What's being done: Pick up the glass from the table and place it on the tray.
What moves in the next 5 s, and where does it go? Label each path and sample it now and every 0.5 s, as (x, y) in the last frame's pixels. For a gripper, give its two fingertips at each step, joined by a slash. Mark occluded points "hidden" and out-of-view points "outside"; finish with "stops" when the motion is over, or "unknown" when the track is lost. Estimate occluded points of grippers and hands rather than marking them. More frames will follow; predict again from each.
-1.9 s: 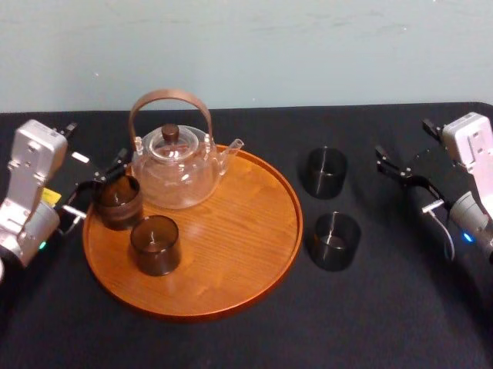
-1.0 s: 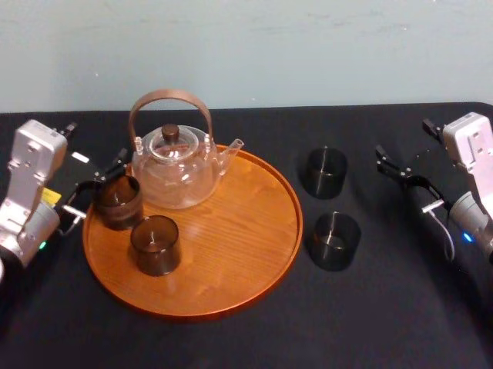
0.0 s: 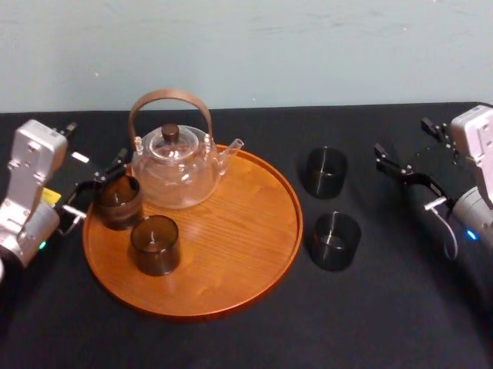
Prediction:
robot's right gripper: (380, 144)/(423, 122) (381, 149)/(425, 129) (381, 182)/(421, 159) (376, 227)/(408, 196) (366, 250)/(394, 215) (356, 256)/(383, 221) (339, 256)/(365, 221) (331, 251)/(357, 218) (325, 246)/(351, 214) (321, 247)/(347, 215) (321, 248)/(347, 215)

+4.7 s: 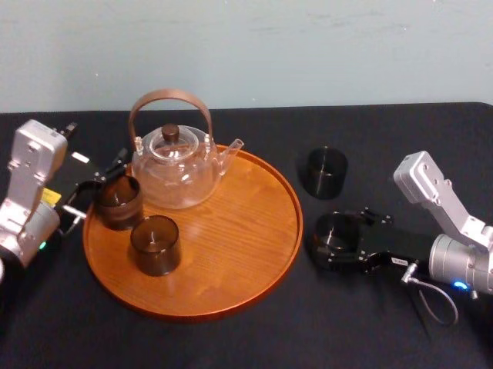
smoky glass cup: (336, 241) (336, 241) (337, 239) (339, 233) (320, 220) (297, 205) (259, 215) (244, 228) (239, 240) (239, 246) (238, 248)
robot's right gripper: (321, 248)/(347, 216) (321, 247)/(347, 215) (322, 245)/(345, 216) (324, 242)/(347, 212) (318, 221)/(340, 188) (286, 214)/(306, 178) (244, 223)/(262, 186) (228, 239)/(245, 201) (227, 249)/(245, 214) (225, 254)/(243, 219) (226, 256)/(244, 221)

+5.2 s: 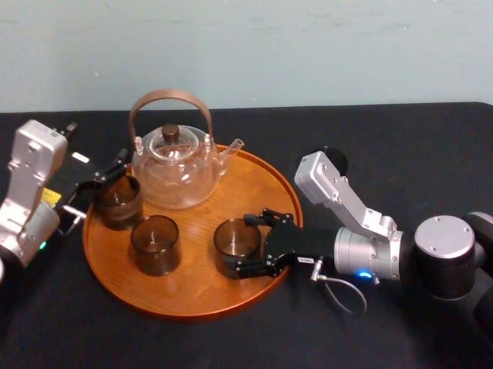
robot's right gripper: (226, 257)/(245, 220) (225, 257)/(246, 219) (230, 258)/(250, 219) (262, 255)/(281, 215) (314, 225)/(340, 193) (344, 195)/(378, 172) (340, 191)/(373, 171) (323, 186)/(355, 166) (314, 181)/(347, 161) (309, 177)/(340, 157) (306, 176)/(338, 156)

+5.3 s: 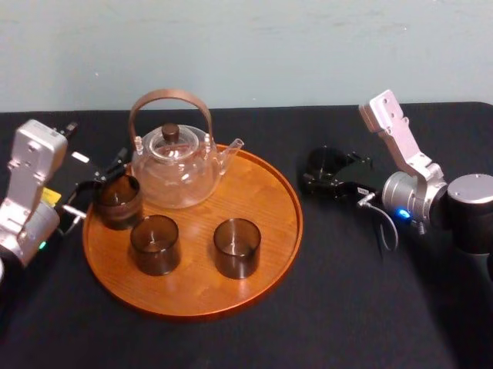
smoky glass cup: (325, 172) (325, 170) (324, 164) (293, 157) (265, 170) (257, 187) (257, 195) (257, 198) stops
robot's right gripper: (308, 175)/(336, 157) (308, 175)/(337, 157) (307, 169)/(334, 147) (276, 159)/(300, 131) (245, 180)/(265, 150) (241, 197)/(260, 167) (241, 205)/(261, 177) (242, 207)/(262, 178) (242, 208)/(264, 177) (245, 207)/(267, 175) (274, 206)/(297, 173)

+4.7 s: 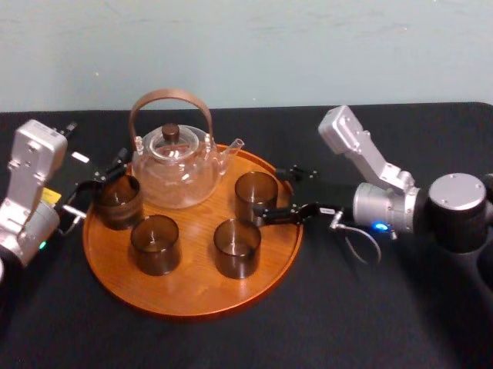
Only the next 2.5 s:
robot's right gripper: (255, 206)/(277, 174) (289, 207)/(310, 173) (346, 162)/(382, 140) (349, 165)/(386, 145) (348, 170)/(385, 151) (348, 169)/(384, 151)

